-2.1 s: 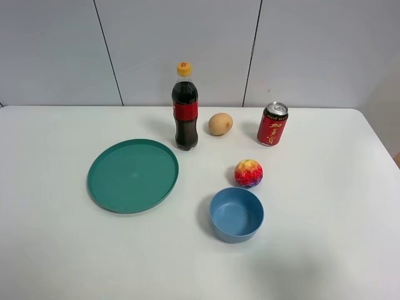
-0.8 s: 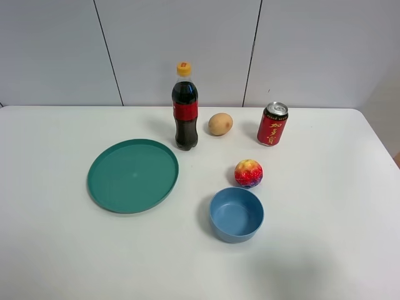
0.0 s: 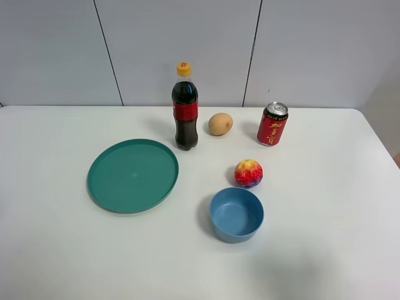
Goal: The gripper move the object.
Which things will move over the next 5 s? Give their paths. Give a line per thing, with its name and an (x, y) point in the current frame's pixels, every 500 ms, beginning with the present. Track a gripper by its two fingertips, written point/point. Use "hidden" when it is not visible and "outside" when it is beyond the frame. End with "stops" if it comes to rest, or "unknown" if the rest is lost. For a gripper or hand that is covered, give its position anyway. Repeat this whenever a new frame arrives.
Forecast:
black robot gripper: outside outside outside outside (249, 91)/(210, 77) (259, 137)/(227, 123) (262, 157)/(231, 143) (263, 166)/(234, 152) (274, 171)/(243, 156) (278, 170)/(247, 156) (279, 172)/(248, 158)

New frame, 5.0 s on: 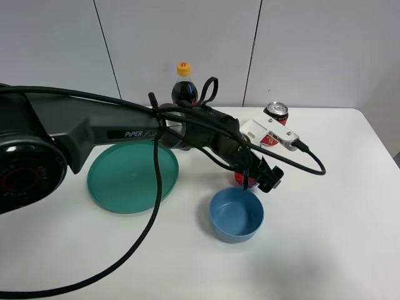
rainbow-colored ball: (248, 174) (245, 171) (243, 169) (243, 167) (241, 152) (210, 138) (152, 137) (125, 147) (124, 156) (125, 160) (126, 163)
black robot gripper: (279, 172)/(248, 157) (272, 172)/(241, 158) (266, 169)/(236, 156) (258, 169)/(235, 157) (257, 151)/(232, 140) (226, 133)/(200, 125) (164, 135)/(142, 127) (137, 148)/(116, 139) (137, 155)/(115, 147) (140, 156)/(116, 147) (143, 157)/(116, 148)

